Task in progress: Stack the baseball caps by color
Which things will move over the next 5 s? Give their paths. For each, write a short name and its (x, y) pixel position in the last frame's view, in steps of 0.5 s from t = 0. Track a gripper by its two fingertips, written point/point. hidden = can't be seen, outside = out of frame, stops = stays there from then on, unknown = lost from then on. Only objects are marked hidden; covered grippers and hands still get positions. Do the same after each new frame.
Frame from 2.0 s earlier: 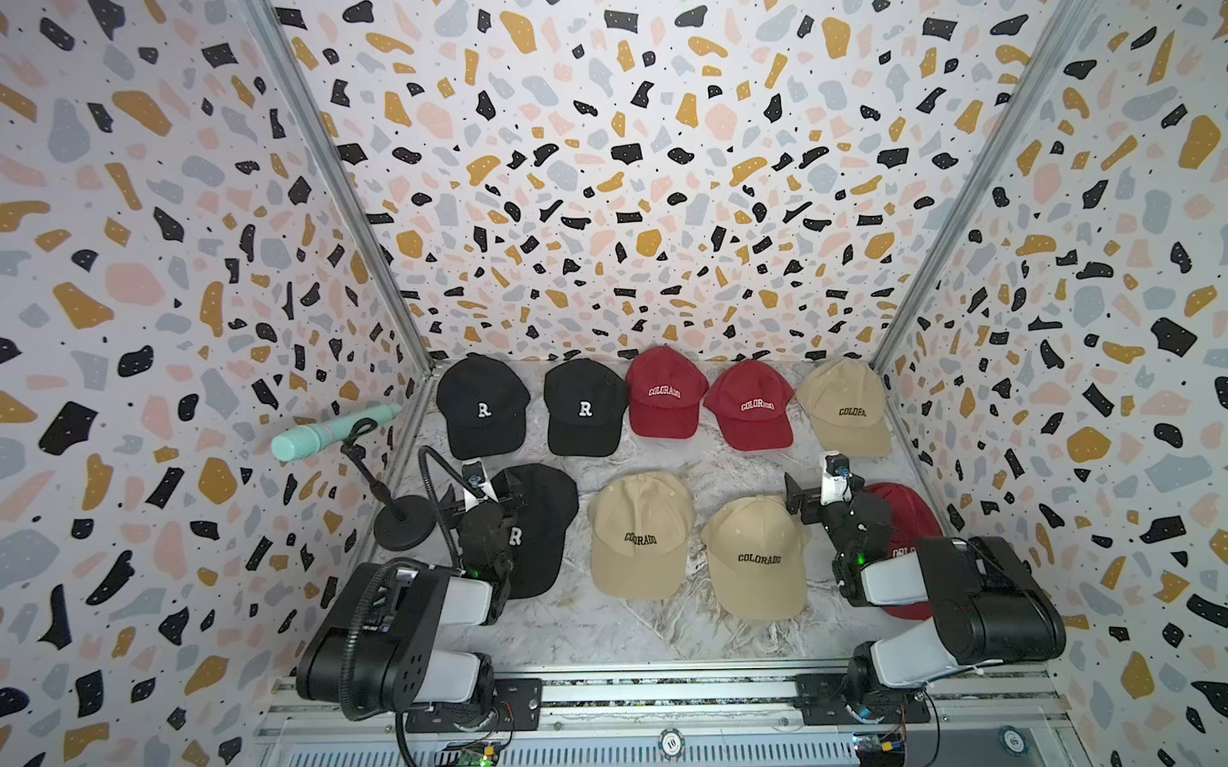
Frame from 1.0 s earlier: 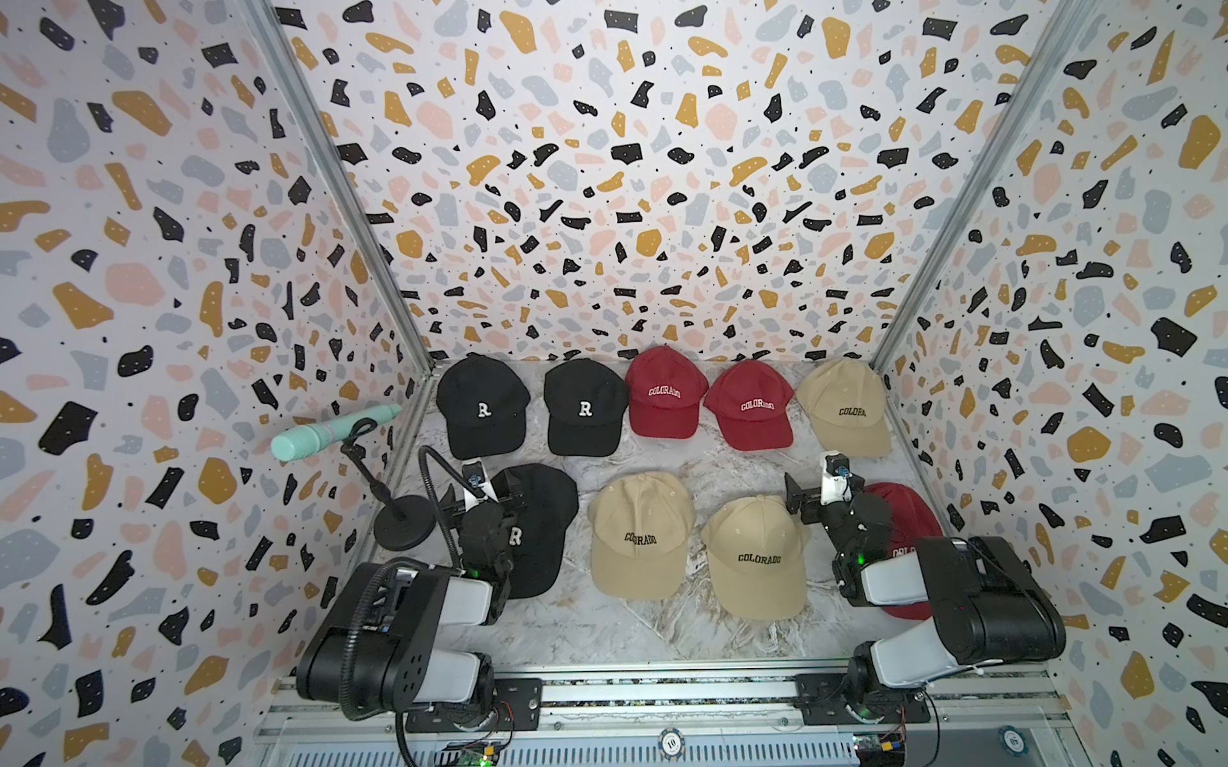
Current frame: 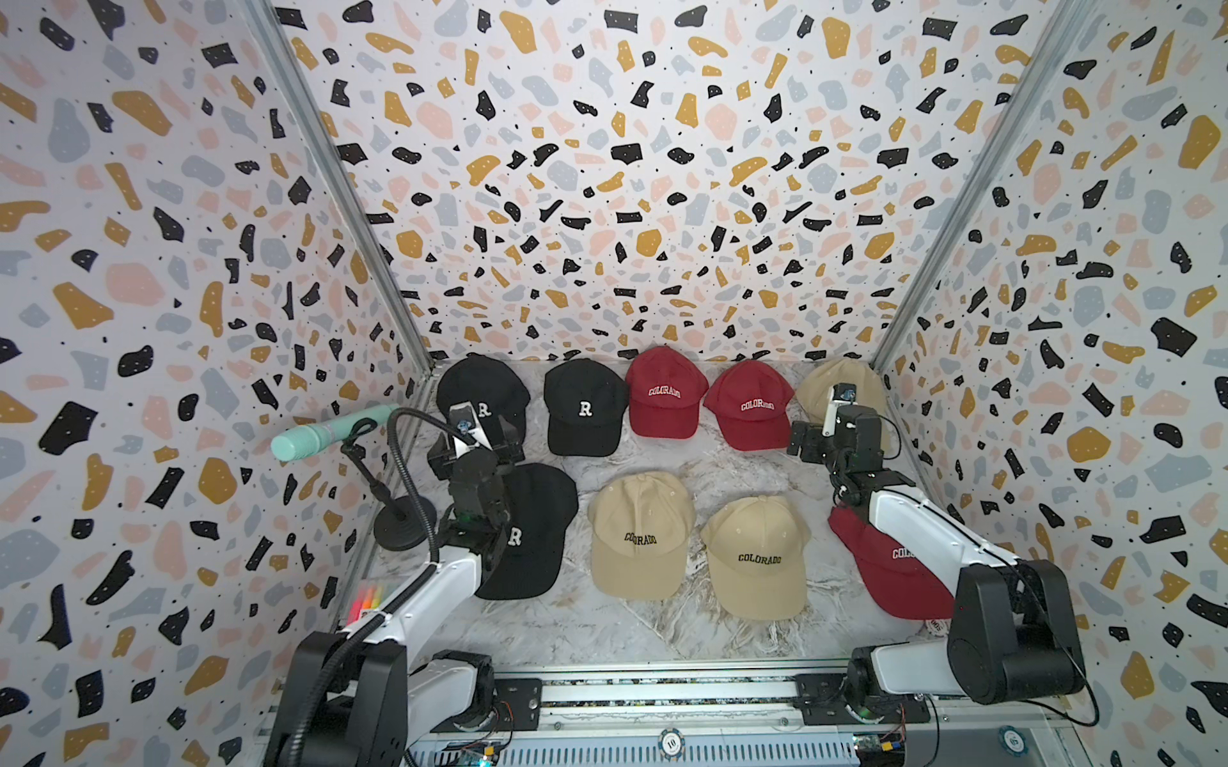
robot's left gripper: (446, 436)/(500, 421) (478, 422)/(533, 408) (516, 401)/(572, 392) (545, 373)/(600, 373) (566, 364)/(618, 366) (568, 366)/(619, 366) (563, 364)/(615, 365) (561, 369)/(612, 370) (559, 371)/(610, 373) (558, 374)/(609, 375) (551, 379)/(603, 379)
robot's right gripper: (795, 426)/(843, 431) (771, 436)/(814, 438) (734, 397)/(774, 398) (677, 383)/(713, 382) (658, 384)/(690, 378) (664, 374)/(694, 370) (664, 372)/(694, 371) (659, 365)/(688, 365) (652, 369)/(678, 370) (654, 374)/(666, 375) (662, 369)/(666, 369)

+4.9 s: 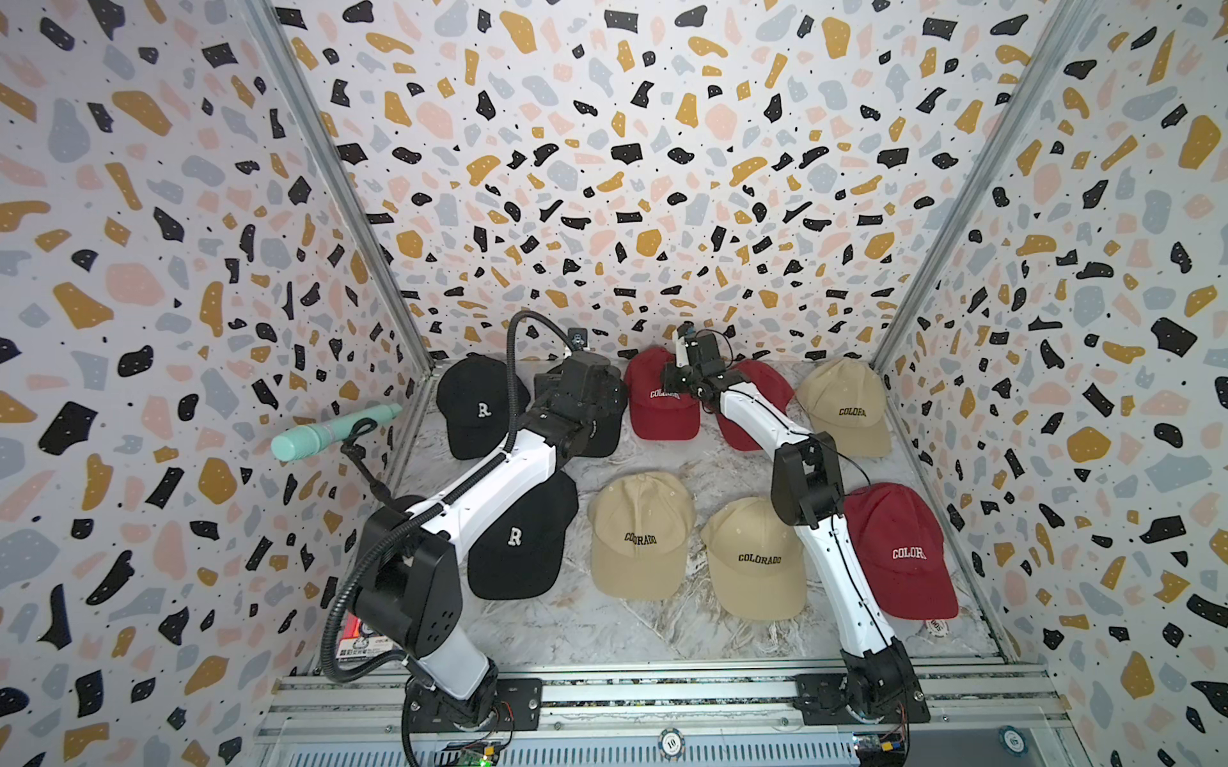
red baseball cap: (664, 393) (673, 351) (707, 350) (761, 382) (772, 400) (764, 405) (769, 407) (786, 406) (797, 412) (782, 410) (770, 409)
robot's left gripper: (553, 378)/(604, 379) (548, 384)/(600, 384) (552, 388)/(604, 386) (571, 388)/(621, 389) (579, 376)/(629, 377) (579, 373)/(629, 372) (586, 362)/(636, 359) (589, 365)/(639, 363) (591, 366)/(640, 365) stops
robot's right gripper: (661, 373)/(665, 373) (678, 323)/(682, 323) (709, 333)/(712, 333) (769, 367)/(772, 367) (772, 378)/(774, 377) (763, 385)/(765, 384) (769, 387)/(771, 387) (792, 381)/(794, 380) (795, 393)/(797, 391) (776, 391)/(777, 390) (768, 392)/(770, 392)

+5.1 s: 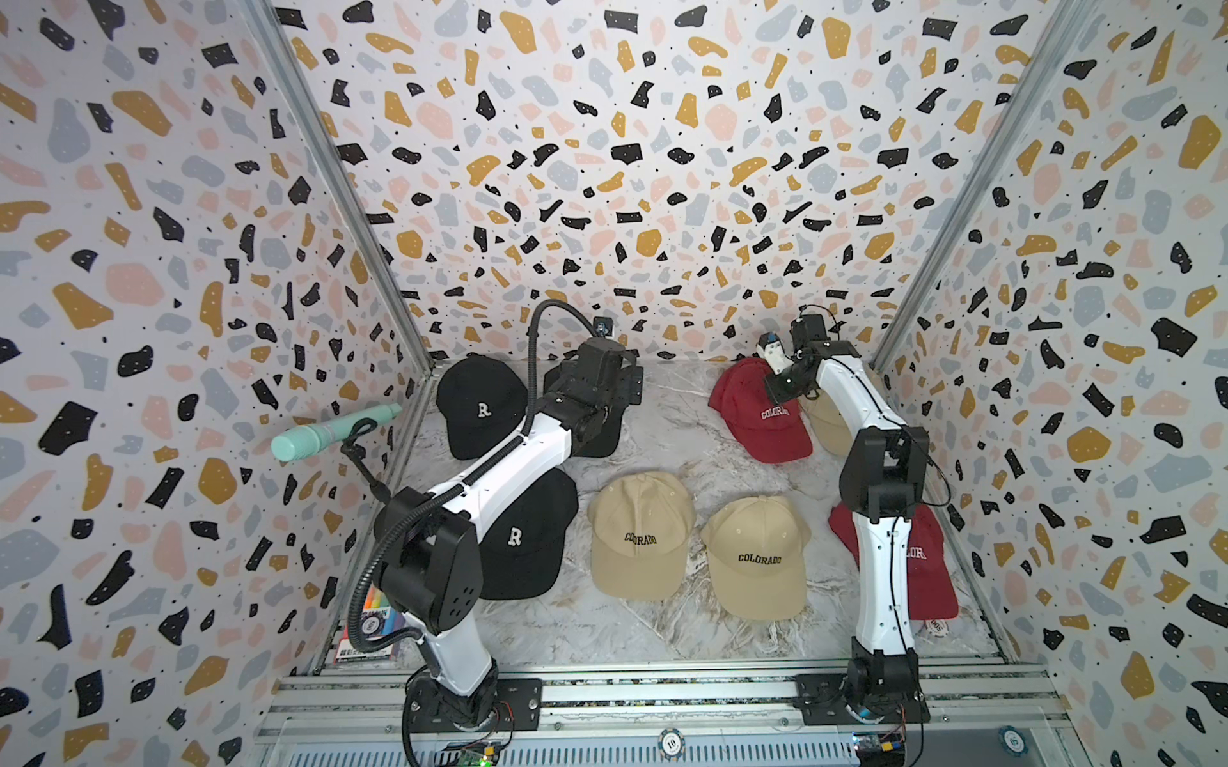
red baseball cap: (767, 408) (754, 407) (729, 408) (717, 407) stops
red baseball cap: (754, 403) (743, 403) (720, 403) (711, 403) stops
robot's left gripper: (584, 368)/(634, 372) (576, 368)/(626, 372) (555, 373)/(606, 375) (540, 381)/(592, 382) (535, 389)/(587, 390) (551, 394)/(603, 396) (611, 416)/(660, 428) (676, 436)/(721, 459) (715, 411)/(760, 435) stops
robot's right gripper: (767, 393)/(769, 393) (753, 390)/(755, 390) (724, 393)/(726, 393) (713, 392)/(721, 392) (704, 385)/(730, 386) (734, 381)/(765, 380) (809, 436)/(846, 439) (885, 485)/(926, 501) (903, 491)/(943, 511) (892, 511)/(926, 534) (890, 518)/(896, 522)

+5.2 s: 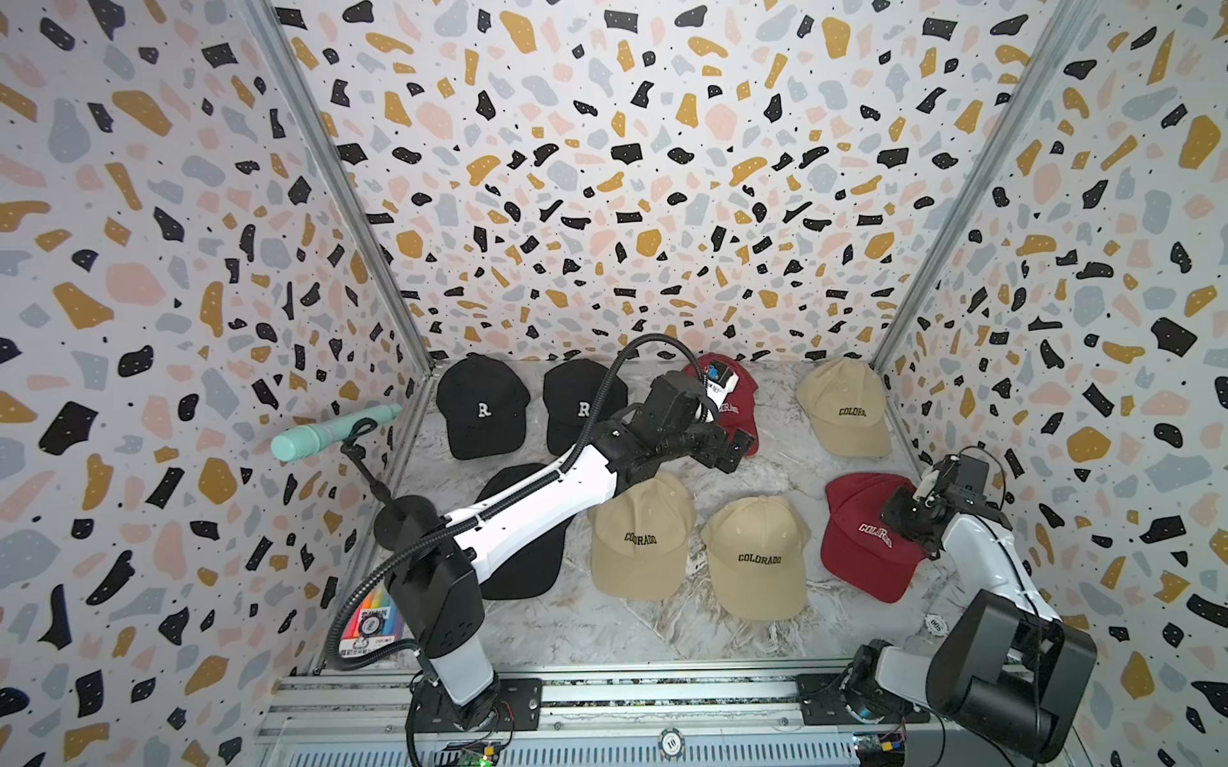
red baseball cap: (875, 535) (881, 510) (838, 461) (794, 417) (751, 396) (741, 395) (745, 412) (749, 425) (738, 418) (736, 410) (734, 402)
robot's left gripper: (709, 416)/(754, 442) (694, 418)/(740, 445) (675, 419)/(722, 446) (647, 419)/(698, 444) (614, 416)/(668, 436) (592, 419)/(647, 435) (594, 419)/(648, 435) (598, 418)/(653, 433) (595, 417)/(650, 431) (583, 414)/(636, 426) (582, 404)/(635, 416)
robot's right gripper: (889, 517)/(891, 518) (896, 491)/(898, 493) (866, 443)/(868, 444) (806, 402)/(808, 403) (757, 375)/(759, 376) (744, 377)/(746, 377) (754, 388)/(756, 388) (755, 405)/(757, 405) (741, 401)/(742, 402) (744, 392)/(746, 392) (737, 379)/(740, 379)

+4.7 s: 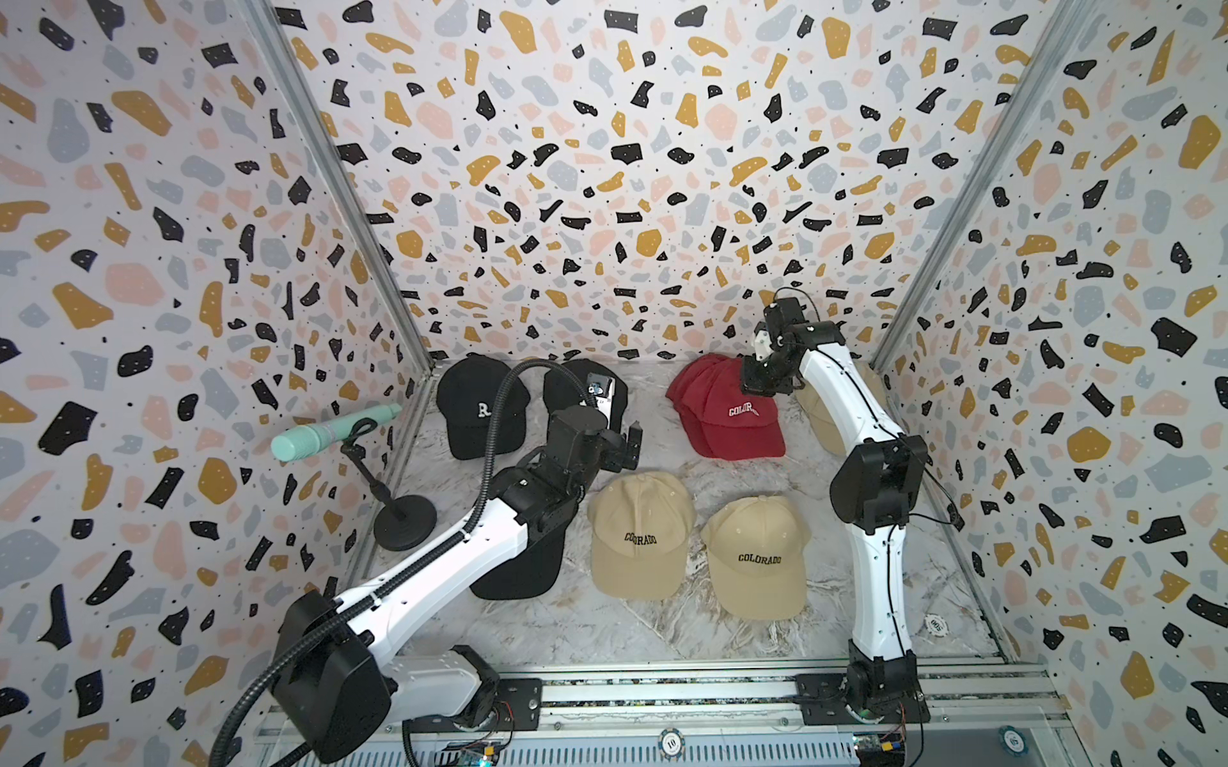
red baseball cap: (735, 408) (733, 399) (767, 408) (749, 435) (738, 425) (725, 412) stops
robot's left gripper: (582, 413)/(635, 425) (584, 402)/(637, 415) (603, 405)/(653, 419) (593, 410)/(644, 423) (580, 409)/(631, 422) (572, 408)/(623, 421) (571, 404)/(622, 416) (569, 404)/(620, 418) (559, 407)/(610, 420) stops
robot's right gripper: (742, 391)/(744, 391) (741, 379)/(742, 380) (773, 390)/(775, 390) (752, 417)/(754, 417) (741, 408)/(743, 408) (729, 394)/(731, 395) (724, 393)/(726, 393) (721, 382)/(723, 382) (715, 395)/(717, 396) (715, 398)/(718, 399) (723, 402)/(736, 404)

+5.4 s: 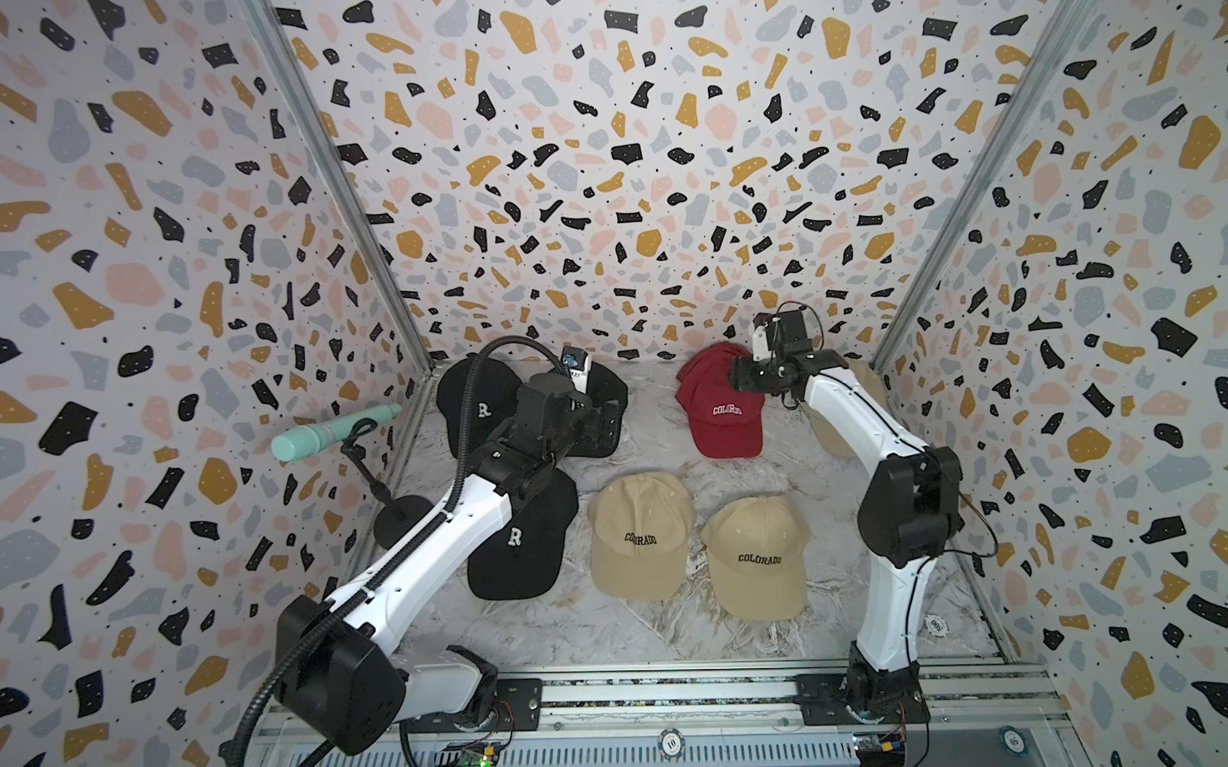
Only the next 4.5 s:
tan baseball cap: (844, 407) (844, 407) (844, 407) (844, 407) (844, 407) (841, 407) (820, 412) stops
robot's left gripper: (562, 393)/(614, 404) (622, 384)/(672, 398) (663, 396)/(713, 412) (660, 393)/(711, 407) (682, 390)/(731, 404) (694, 394)/(742, 410) (680, 396)/(729, 414) (651, 405)/(702, 426) (636, 412)/(687, 435) (621, 429)/(672, 452)
robot's right gripper: (729, 376)/(758, 377) (813, 411)/(844, 417) (845, 412)/(873, 421) (851, 400)/(877, 408) (848, 390)/(872, 398) (853, 394)/(855, 395) (824, 399)/(826, 400) (822, 405)/(824, 406) (816, 401)/(838, 408) (781, 422)/(810, 429)

